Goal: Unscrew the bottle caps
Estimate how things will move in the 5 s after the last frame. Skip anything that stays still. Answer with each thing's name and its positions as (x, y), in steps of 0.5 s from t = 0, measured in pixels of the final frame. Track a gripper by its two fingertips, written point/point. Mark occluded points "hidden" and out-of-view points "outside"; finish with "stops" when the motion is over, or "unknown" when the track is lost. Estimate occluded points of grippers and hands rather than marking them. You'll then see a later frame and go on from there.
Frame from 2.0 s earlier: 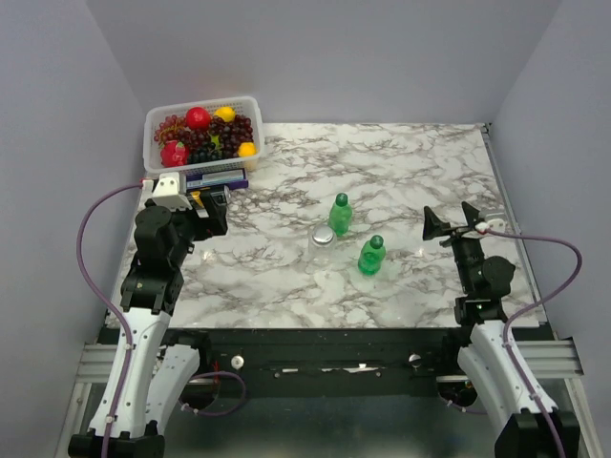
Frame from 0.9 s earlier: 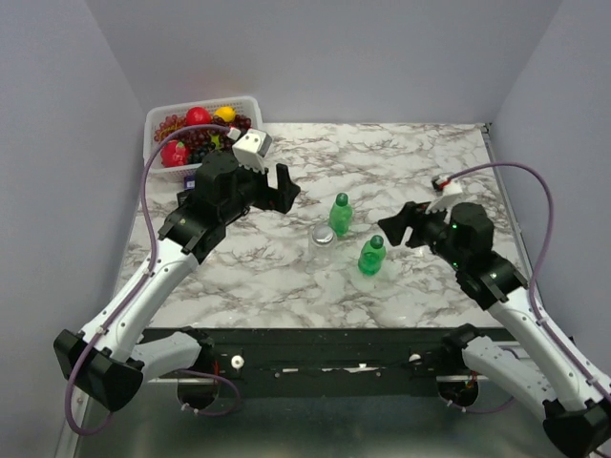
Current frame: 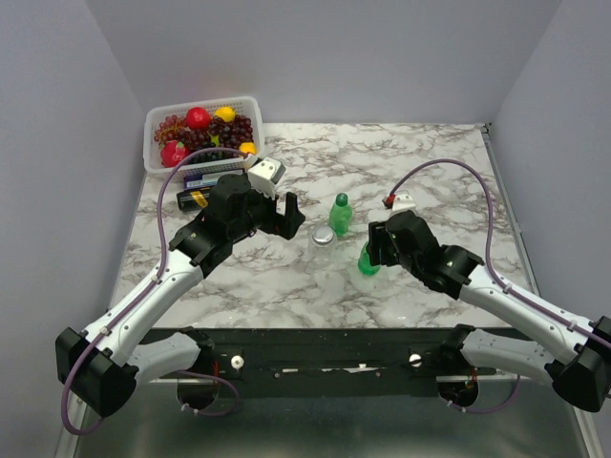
green plastic bottle: (371, 256) (371, 256) (365, 258) (357, 260) (338, 281) (344, 281) (341, 280) (341, 271) (335, 267) stops
robot's left gripper: (276, 203)/(304, 217) (280, 205)/(308, 219) (294, 211)/(319, 230) (325, 235)/(337, 267) (335, 246)/(342, 279) (350, 271)/(349, 301) (352, 276)/(353, 299) (345, 264)/(352, 285) (339, 260)/(350, 279) (336, 256)/(348, 274) (336, 256)/(348, 274)
robot's right gripper: (368, 247)/(389, 242) (369, 246)/(386, 243) (372, 242)/(381, 240) (365, 253)/(373, 249) (353, 270)/(357, 264) (359, 270)/(363, 264) (356, 266)/(361, 260) (354, 259)/(366, 250) (356, 247)/(370, 242) (342, 233)/(351, 232) (345, 232)/(347, 231)

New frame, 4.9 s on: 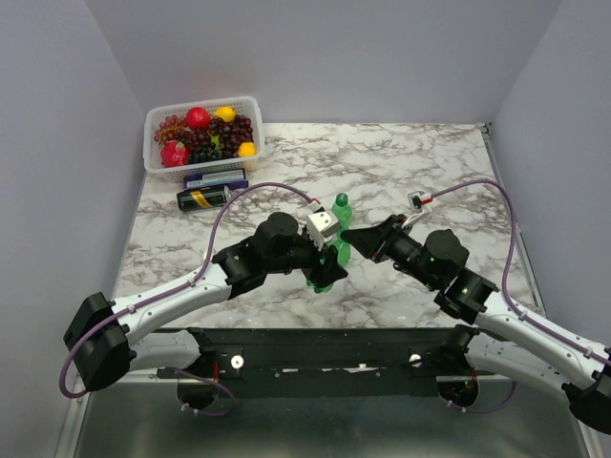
green plastic bottle: (331, 263) (332, 265) (334, 277) (334, 286) (334, 277) (330, 268) (327, 262) (327, 262) (327, 262) (329, 270) (331, 283)
robot's left gripper: (336, 256)/(348, 274) (338, 258)/(348, 278) (348, 274)/(347, 296) (350, 289)/(342, 309) (345, 270)/(349, 291) (332, 257)/(344, 276) (329, 257)/(342, 276) (329, 257)/(342, 276) (328, 256)/(341, 275) (333, 262)/(342, 281) (346, 279)/(344, 300)
robot's right gripper: (344, 232)/(348, 231) (348, 235)/(350, 234) (350, 249)/(351, 245) (351, 263)/(351, 257) (352, 257)/(361, 240) (346, 234)/(360, 228) (334, 230)/(347, 227) (337, 228)/(351, 226) (337, 229)/(344, 228) (335, 233)/(341, 230) (340, 250)/(342, 241)

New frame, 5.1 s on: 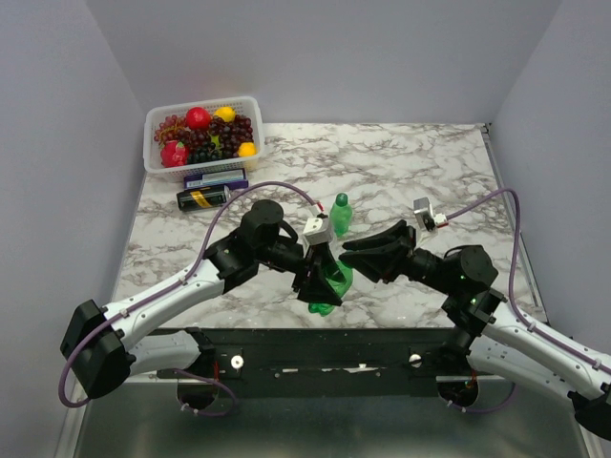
green plastic bottle: (331, 285) (331, 292) (331, 284) (331, 265) (331, 261) (330, 263) (331, 268) (332, 294) (334, 295) (335, 271) (323, 254)
robot's left gripper: (347, 282)/(343, 303) (349, 294)/(340, 312) (348, 275)/(349, 296) (337, 257)/(348, 276) (333, 255)/(346, 275) (331, 256)/(344, 275) (335, 261)/(345, 282) (345, 288)/(342, 311) (346, 292)/(341, 315) (341, 270)/(345, 292) (325, 248)/(338, 267)
robot's right gripper: (341, 252)/(343, 243) (344, 266)/(344, 254) (349, 257)/(357, 240) (350, 242)/(366, 235) (343, 237)/(356, 232) (343, 237)/(351, 234) (347, 243)/(352, 239) (351, 271)/(353, 261) (356, 275)/(357, 264) (367, 264)/(376, 247) (350, 243)/(361, 236)

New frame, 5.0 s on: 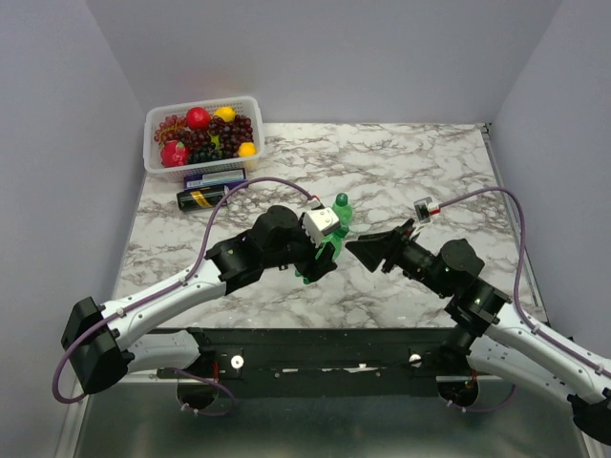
green plastic bottle: (323, 254) (321, 254) (322, 255) (321, 255) (324, 264) (332, 282) (333, 279) (330, 256) (325, 256) (325, 256) (327, 262)
robot's left gripper: (324, 247)/(337, 266) (322, 246)/(336, 264) (323, 247)/(337, 265) (322, 247)/(336, 265) (330, 255)/(340, 275) (343, 280)/(343, 302) (343, 271)/(345, 293) (328, 245)/(341, 266) (326, 247)/(340, 267) (326, 247)/(340, 267) (330, 255)/(342, 275)
robot's right gripper: (347, 242)/(359, 236) (339, 233)/(351, 230) (332, 229)/(344, 227) (333, 227)/(340, 226) (340, 235)/(344, 230) (349, 266)/(348, 256) (354, 273)/(356, 250) (360, 234)/(370, 226) (333, 228)/(345, 222) (332, 223)/(338, 221) (333, 233)/(337, 228)

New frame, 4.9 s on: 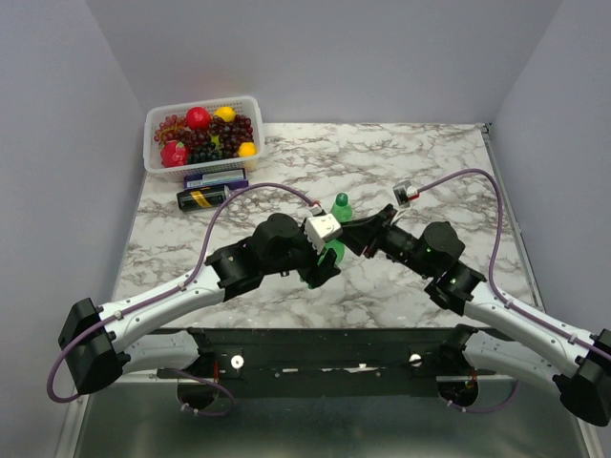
green plastic bottle: (326, 259) (331, 275) (335, 277) (332, 266) (327, 259) (323, 258) (324, 259) (331, 269) (335, 287) (335, 279) (331, 263)
robot's left gripper: (328, 252)/(341, 271) (341, 274)/(346, 295) (345, 280)/(347, 302) (337, 259)/(345, 279) (328, 251)/(340, 270) (325, 251)/(338, 270) (326, 252)/(339, 272) (336, 260)/(345, 282) (345, 284)/(343, 307) (344, 274)/(346, 295) (334, 254)/(344, 273)
robot's right gripper: (332, 229)/(337, 225) (337, 254)/(338, 246) (342, 266)/(342, 253) (353, 258)/(362, 238) (340, 237)/(352, 229) (327, 233)/(341, 227) (321, 233)/(335, 227) (334, 237)/(340, 232) (343, 269)/(344, 258) (348, 264)/(357, 244) (354, 240)/(367, 230)

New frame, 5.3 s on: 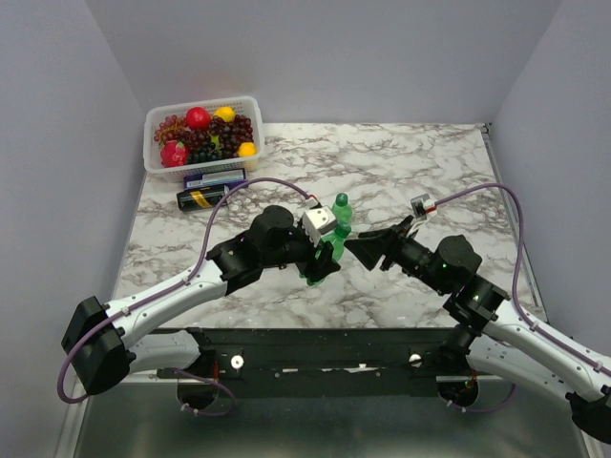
green plastic bottle: (327, 254) (327, 255) (329, 259) (332, 265) (336, 267) (337, 270) (338, 272) (335, 268) (327, 257) stops
robot's left gripper: (329, 248)/(341, 267) (329, 250)/(341, 268) (333, 256)/(344, 275) (335, 259)/(346, 278) (345, 265)/(351, 286) (352, 275)/(352, 298) (353, 276)/(353, 298) (340, 260)/(348, 280) (327, 250)/(340, 269) stops
robot's right gripper: (346, 240)/(359, 233) (339, 238)/(352, 232) (336, 238)/(349, 232) (338, 235)/(345, 232) (342, 242)/(347, 235) (349, 254)/(352, 245) (350, 257)/(354, 242) (365, 239)/(380, 225) (344, 240)/(357, 233) (339, 237)/(352, 232) (335, 235)/(346, 230)

